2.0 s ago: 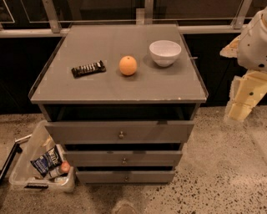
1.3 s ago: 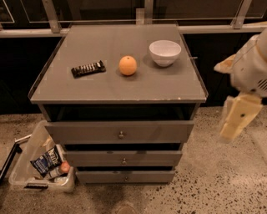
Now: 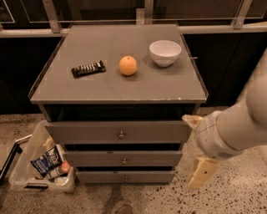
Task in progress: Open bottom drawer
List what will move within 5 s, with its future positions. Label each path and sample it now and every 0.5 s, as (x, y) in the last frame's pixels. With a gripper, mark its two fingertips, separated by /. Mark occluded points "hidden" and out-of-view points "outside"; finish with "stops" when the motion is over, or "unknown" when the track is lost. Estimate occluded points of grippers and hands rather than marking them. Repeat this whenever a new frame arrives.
robot gripper: (182, 117)/(191, 187) (175, 134)/(183, 199) (169, 142)/(176, 202) (165, 145)/(171, 203) (161, 149)/(164, 199) (160, 155)/(161, 201) (161, 161)/(160, 205) (161, 161)/(160, 205) (160, 163)/(158, 205) (159, 165)/(157, 205) (158, 166)/(156, 206)

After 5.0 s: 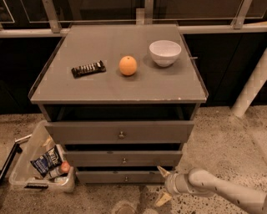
robot gripper: (158, 166)/(156, 206) (157, 167)/(155, 206) (154, 169)/(152, 206) (154, 168)/(151, 204) (155, 167)/(150, 200) (156, 167)/(150, 197) (157, 167)/(149, 194) (153, 167)/(148, 189) (151, 168)/(148, 182) (150, 170)/(148, 180) (150, 171)/(148, 180)

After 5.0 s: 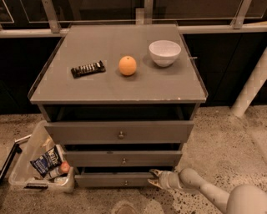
robot gripper: (150, 171)/(148, 180) (149, 171)/(148, 180) (150, 170)/(148, 189) (152, 171)/(149, 196) (154, 178)/(153, 191) (154, 181)/(153, 188) (154, 183)/(153, 189) (153, 182)/(152, 191) (151, 182)/(150, 199) (157, 171)/(154, 208) (156, 171)/(152, 207)

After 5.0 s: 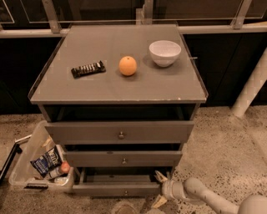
grey drawer with metal knob: (124, 183) (124, 183) (124, 185) (124, 187) (124, 187) (124, 187) (124, 187) (124, 187) (124, 189) (124, 190) (124, 191)
robot gripper: (156, 171)/(152, 207) (152, 177)/(149, 200) (152, 184)/(150, 198) (152, 189)/(151, 200) (152, 190)/(151, 201) (153, 189)/(152, 202) (154, 182)/(152, 212) (153, 188)/(151, 204) (153, 194)/(152, 205) (154, 196)/(153, 208) (154, 199)/(153, 210)

